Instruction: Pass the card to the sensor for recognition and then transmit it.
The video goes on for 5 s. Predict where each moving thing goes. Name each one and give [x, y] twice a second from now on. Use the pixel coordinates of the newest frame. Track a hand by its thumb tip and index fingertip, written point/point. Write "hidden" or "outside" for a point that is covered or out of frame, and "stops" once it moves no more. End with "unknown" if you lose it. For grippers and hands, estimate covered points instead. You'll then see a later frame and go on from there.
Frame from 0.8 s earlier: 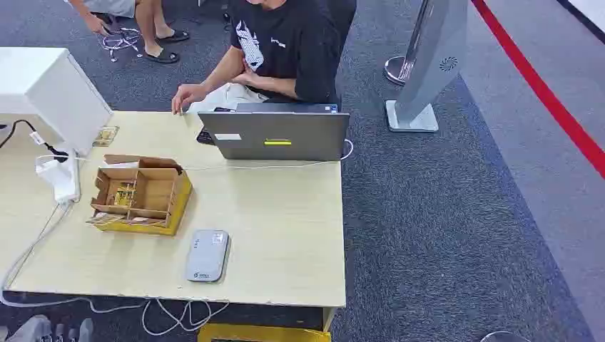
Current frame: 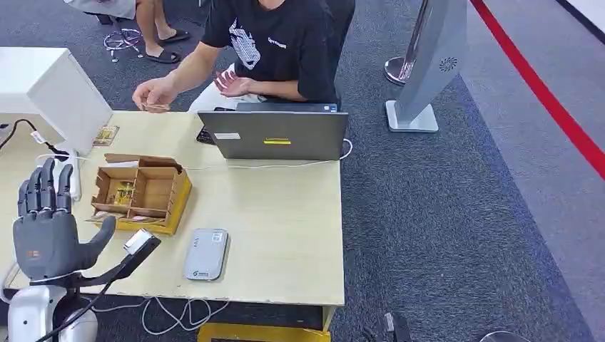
small yellow card: [156, 108] [135, 137] [115, 167] [139, 177] [177, 192] [214, 236] [211, 234] [208, 233] [172, 173] [108, 145] [147, 130]
left robot hand: [111, 217]/[68, 165] [113, 201]/[85, 153] [115, 185]/[102, 140] [142, 182]/[135, 156] [179, 193]/[177, 185] [222, 237]/[221, 228] [219, 236]/[218, 227] [216, 236]/[216, 226] [176, 175]/[175, 164] [110, 147]/[110, 138] [144, 175]/[140, 133]
human hand on the left: [150, 103]/[141, 108] [132, 130]/[123, 133] [114, 158]/[106, 159] [161, 135]/[146, 139] [215, 106]/[192, 113] [226, 108]/[201, 113] [203, 105]/[184, 109] [179, 101]/[167, 105] [164, 141]/[156, 146] [112, 121]/[114, 140] [142, 123]/[135, 130]
human hand on the right: [230, 72]/[216, 75] [227, 78]/[215, 82] [224, 85]/[213, 90] [225, 83]/[215, 90] [228, 80]/[220, 90] [237, 82]/[227, 91] [234, 79]/[223, 86] [231, 75]/[219, 80] stops

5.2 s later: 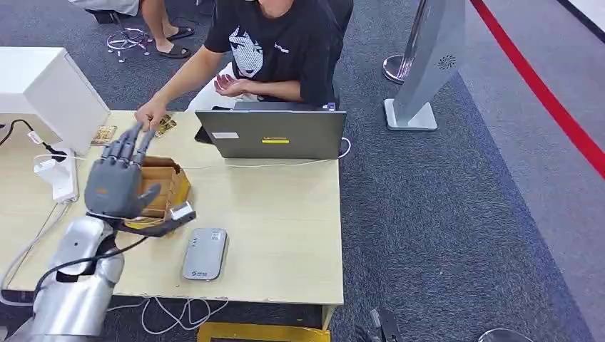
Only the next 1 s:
left robot hand: [158, 186]/[152, 130] [199, 238]/[215, 195] [164, 245]/[176, 198]
human hand on the left: [154, 124]/[144, 127] [164, 131]/[152, 131] [166, 133]/[154, 130]

